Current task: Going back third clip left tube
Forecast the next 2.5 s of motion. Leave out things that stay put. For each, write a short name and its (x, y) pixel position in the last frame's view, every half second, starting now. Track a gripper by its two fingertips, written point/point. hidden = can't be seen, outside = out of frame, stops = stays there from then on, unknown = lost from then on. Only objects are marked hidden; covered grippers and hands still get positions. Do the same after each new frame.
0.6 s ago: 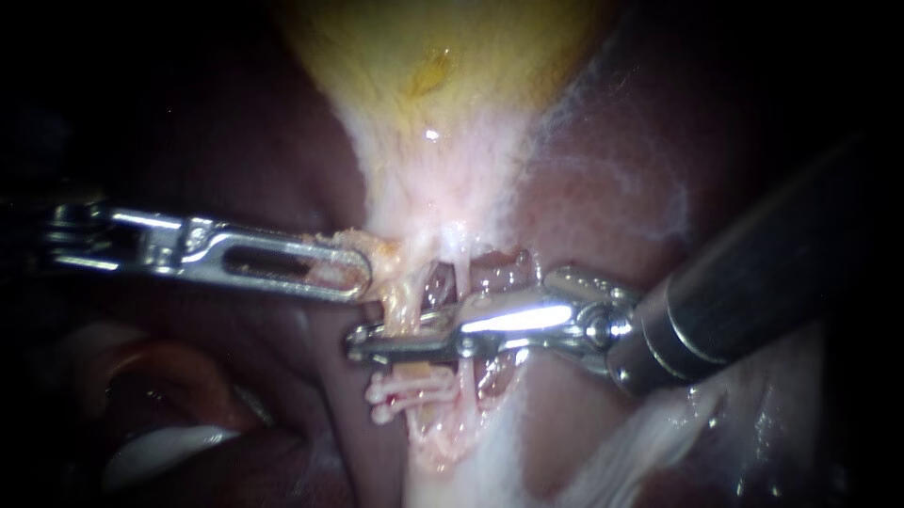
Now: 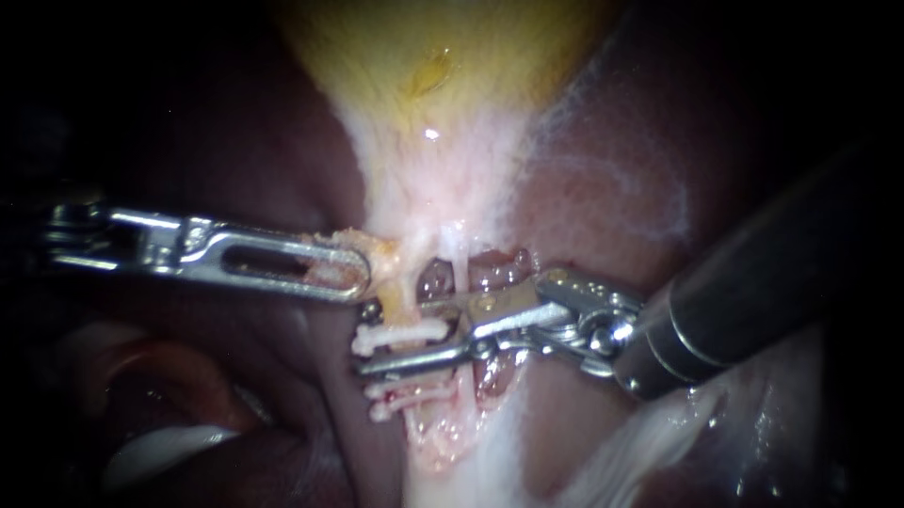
white surgical clip: (400, 336) (399, 333) (397, 333) (400, 332) (414, 328) (421, 326)
yellowish tube (cystic duct): (405, 337) (405, 337) (404, 337) (407, 337) (420, 336) (427, 334)
left gripper: (370, 275)/(366, 264) (369, 275)/(365, 264) (367, 275)/(363, 264) (370, 275)/(366, 264) (393, 272)/(388, 260) (410, 262)/(405, 251)
right gripper: (363, 309)/(360, 368) (418, 282)/(415, 354) (523, 250)/(528, 336) (556, 237)/(561, 330) stops

